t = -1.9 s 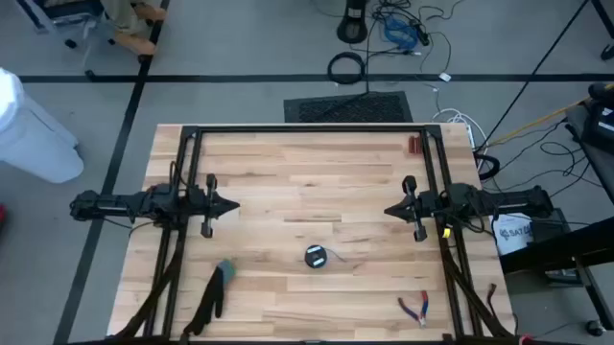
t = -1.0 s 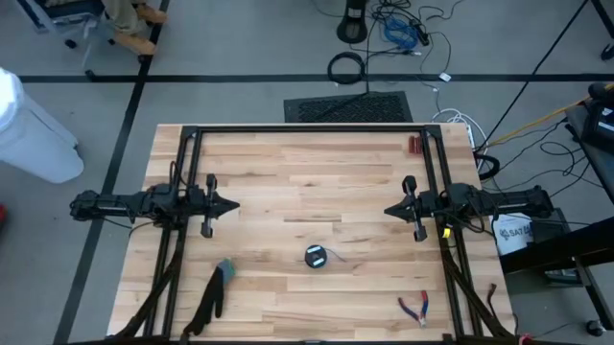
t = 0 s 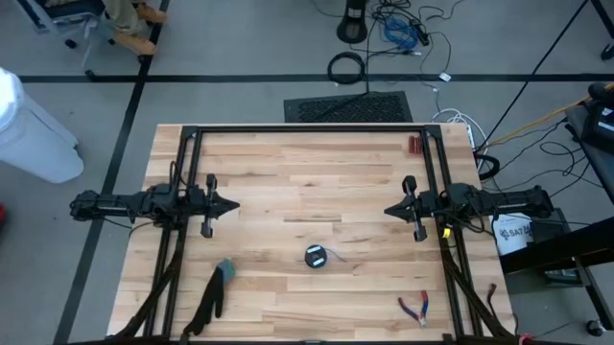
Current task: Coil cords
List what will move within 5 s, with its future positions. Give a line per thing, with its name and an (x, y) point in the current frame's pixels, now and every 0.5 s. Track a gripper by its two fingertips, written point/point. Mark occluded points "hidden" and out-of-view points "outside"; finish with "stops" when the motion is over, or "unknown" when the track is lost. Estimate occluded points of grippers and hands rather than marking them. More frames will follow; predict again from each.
robot's right gripper: (383, 212)/(383, 212) (383, 212)/(383, 212) (383, 212)/(383, 212) (383, 212)/(383, 212) (383, 212)/(383, 212) (383, 212)/(383, 212) (383, 212)/(383, 212) (383, 212)/(383, 212) (390, 204)/(390, 204) (388, 183)/(388, 183) (357, 219)/(357, 219)

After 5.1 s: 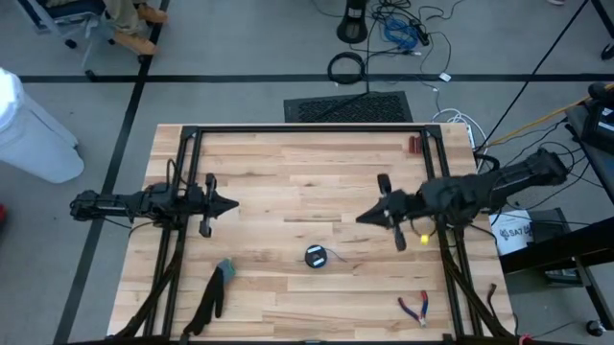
robot's left gripper: (240, 205)/(240, 206) (237, 193)/(237, 194) (258, 248)/(257, 248) (279, 274)/(279, 275) (286, 286)/(285, 286) (288, 281)/(287, 282) (288, 280)/(288, 281) (288, 282)/(288, 283) (288, 282)/(288, 283) (289, 279)/(289, 280) (289, 276)/(289, 278)
robot's right gripper: (355, 222)/(355, 222) (343, 241)/(343, 241) (341, 256)/(341, 256) (334, 272)/(333, 268) (321, 278)/(319, 265) (326, 270)/(323, 254) (324, 265)/(322, 253) (324, 259)/(322, 252) (322, 257)/(322, 256) (318, 260)/(318, 260) (318, 263)/(318, 263)

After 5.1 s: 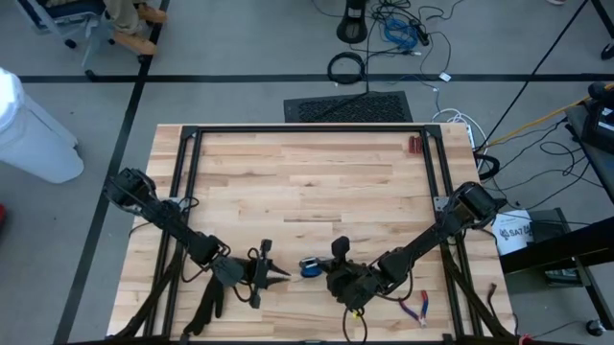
spool of blue wire: (310, 267) (308, 273) (307, 275) (305, 276) (305, 276) (304, 277) (303, 279) (301, 283) (298, 279) (297, 269) (297, 264)
robot's left gripper: (289, 277)/(288, 281) (290, 262)/(289, 279) (296, 266)/(294, 284) (295, 267)/(295, 278) (295, 269)/(295, 276) (295, 270)/(295, 273) (295, 273)/(295, 274) (291, 279)/(291, 279) (289, 274)/(289, 274) (286, 261)/(286, 261) (286, 260)/(286, 260)
robot's right gripper: (318, 264)/(318, 264) (318, 269)/(318, 269) (314, 270)/(314, 270) (314, 270)/(314, 270) (312, 270)/(312, 270) (312, 272)/(312, 272) (314, 273)/(314, 271) (326, 280)/(326, 274) (309, 296)/(310, 286) (304, 283)/(307, 274) (299, 276)/(303, 267)

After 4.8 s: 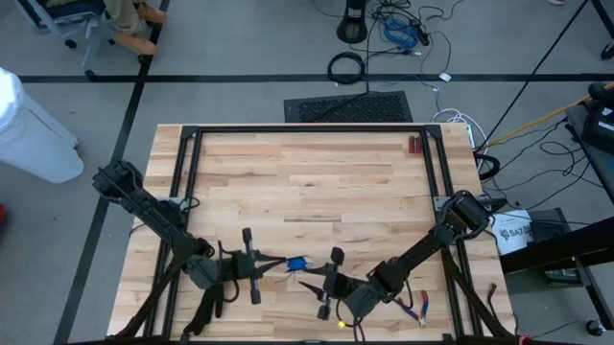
spool of blue wire: (297, 264) (297, 264) (296, 265) (296, 266) (296, 267) (294, 268) (292, 269) (290, 269) (286, 277) (283, 283) (283, 283)
robot's left gripper: (286, 260)/(286, 260) (286, 260)/(286, 260) (285, 261)/(285, 261) (284, 263)/(284, 263) (284, 263)/(284, 263) (283, 264)/(283, 264) (282, 260)/(282, 260) (279, 265)/(279, 265) (276, 272)/(276, 272) (269, 278)/(269, 278) (270, 277)/(270, 277)
robot's right gripper: (299, 279)/(302, 270) (295, 276)/(298, 267) (292, 278)/(295, 272) (294, 279)/(295, 276) (289, 279)/(292, 271) (291, 279)/(291, 279) (287, 298)/(287, 298) (293, 311)/(293, 311) (312, 302)/(312, 302) (317, 295)/(317, 295) (313, 292)/(313, 292)

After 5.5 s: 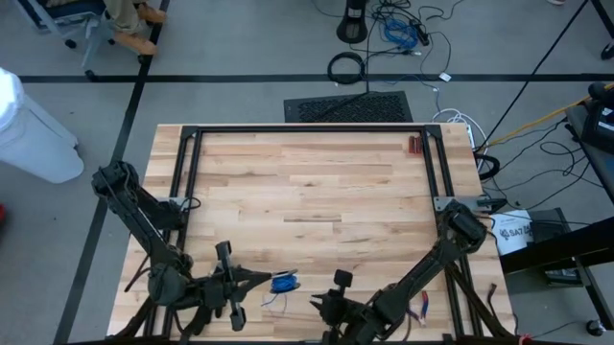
spool of blue wire: (284, 282) (286, 281) (288, 281) (289, 281) (289, 281) (289, 280) (290, 277) stops
robot's left gripper: (271, 277)/(271, 277) (274, 277)/(274, 277) (276, 276)/(276, 276) (277, 275)/(277, 275) (277, 275)/(277, 275) (277, 275)/(277, 275) (277, 274)/(277, 274) (281, 265)/(281, 265) (281, 266)/(281, 266) (281, 265)/(281, 265) (278, 270)/(278, 270)
robot's right gripper: (312, 300)/(313, 296) (301, 317)/(304, 305) (291, 297)/(296, 285) (289, 287)/(291, 282) (290, 289)/(292, 284) (292, 287)/(294, 283) (289, 291)/(289, 290) (286, 296)/(286, 296) (312, 290)/(312, 290) (321, 283)/(322, 283) (317, 275)/(317, 275)

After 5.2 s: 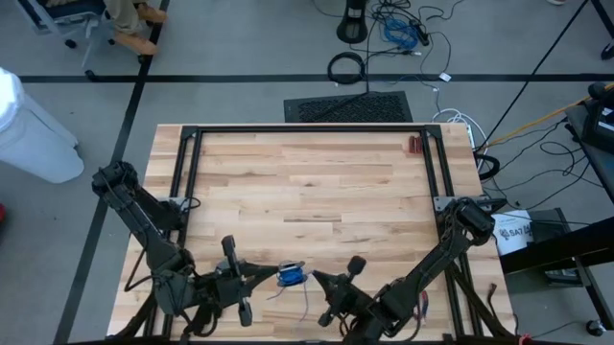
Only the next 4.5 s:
robot's right gripper: (314, 271)/(314, 271) (311, 282)/(312, 279) (313, 288)/(316, 280) (306, 281)/(312, 271) (303, 270)/(309, 261) (297, 265)/(297, 265) (304, 274)/(308, 268) (301, 270)/(307, 261) (298, 261)/(302, 256) (301, 263)/(301, 263)

